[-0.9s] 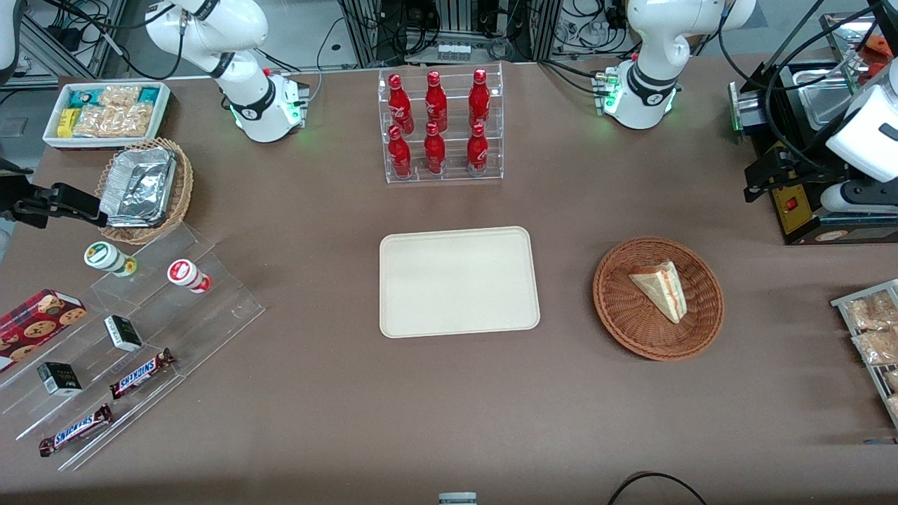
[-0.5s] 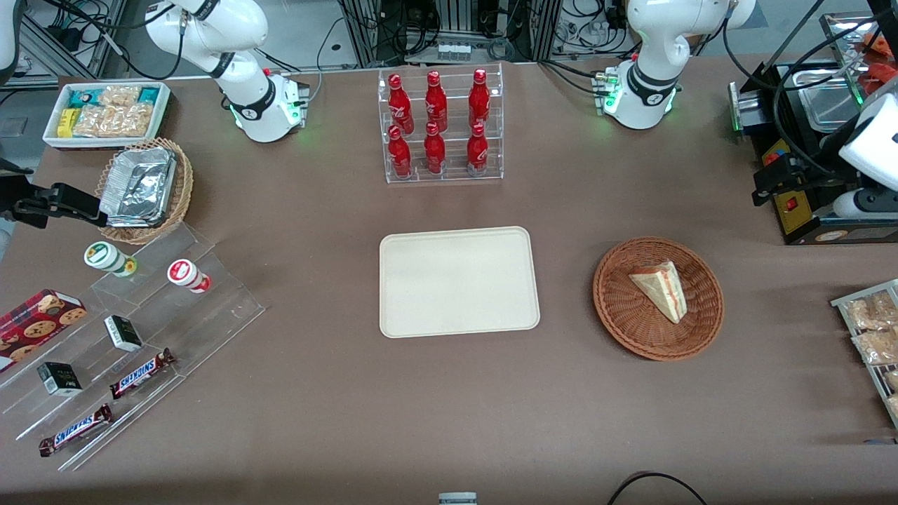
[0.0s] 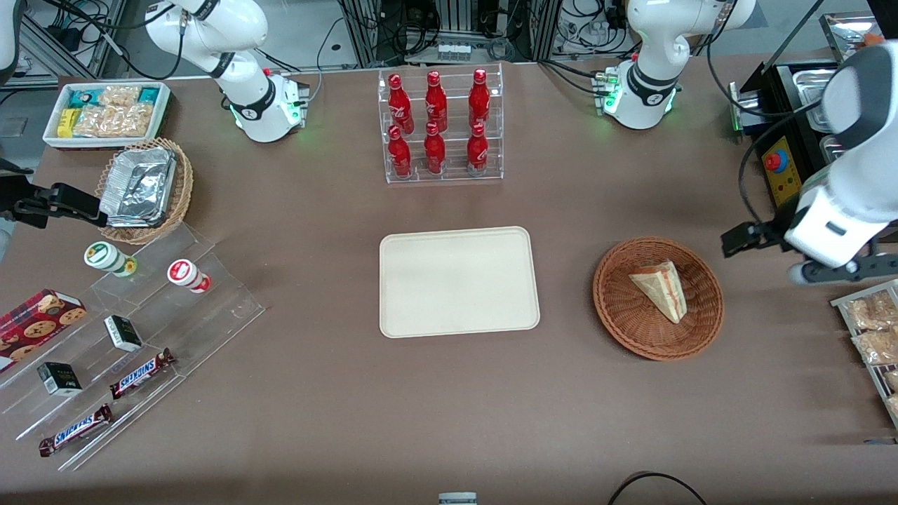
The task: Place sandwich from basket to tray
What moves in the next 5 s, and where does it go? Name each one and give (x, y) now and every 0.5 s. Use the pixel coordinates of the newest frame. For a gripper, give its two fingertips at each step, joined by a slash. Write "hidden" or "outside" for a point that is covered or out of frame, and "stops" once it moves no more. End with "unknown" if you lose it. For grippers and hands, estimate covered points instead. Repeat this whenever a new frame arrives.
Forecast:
triangular sandwich: (662, 289) (662, 289) (662, 289) (662, 289) (662, 289) (662, 289) (674, 278) (599, 264) (512, 268) (466, 283) (457, 286)
gripper: (726, 253)/(778, 247) (677, 286)/(714, 267) (657, 280)/(689, 260) (653, 279)/(682, 259) (655, 286)/(682, 265) (653, 290)/(670, 275) (668, 271)/(677, 264) (603, 243)/(612, 241) (504, 243)/(512, 242) (459, 264)/(467, 264) (455, 272)/(462, 272)

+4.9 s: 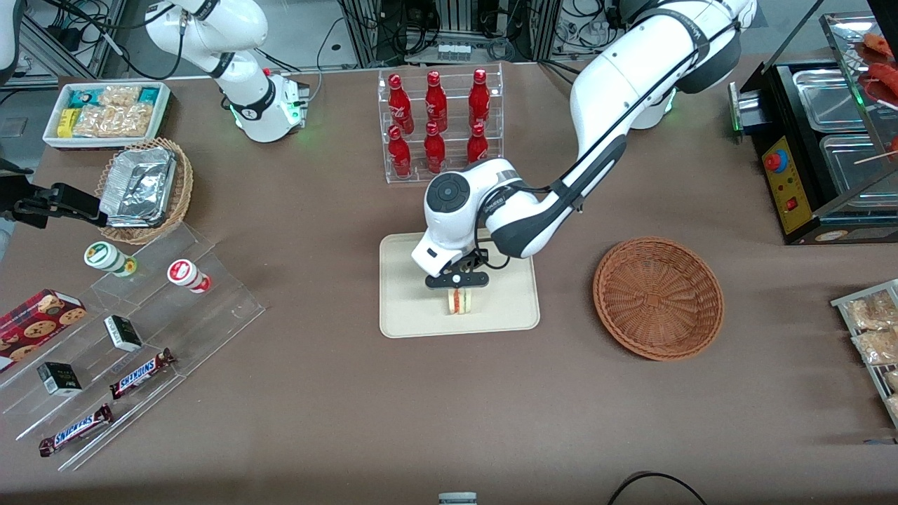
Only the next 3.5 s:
gripper: (456, 272)/(463, 272) (448, 273)/(470, 271) (440, 279)/(480, 273) (512, 273)/(556, 255) (590, 264)/(637, 244) (648, 247)/(699, 232) (746, 213)/(803, 205) (745, 213)/(801, 206)

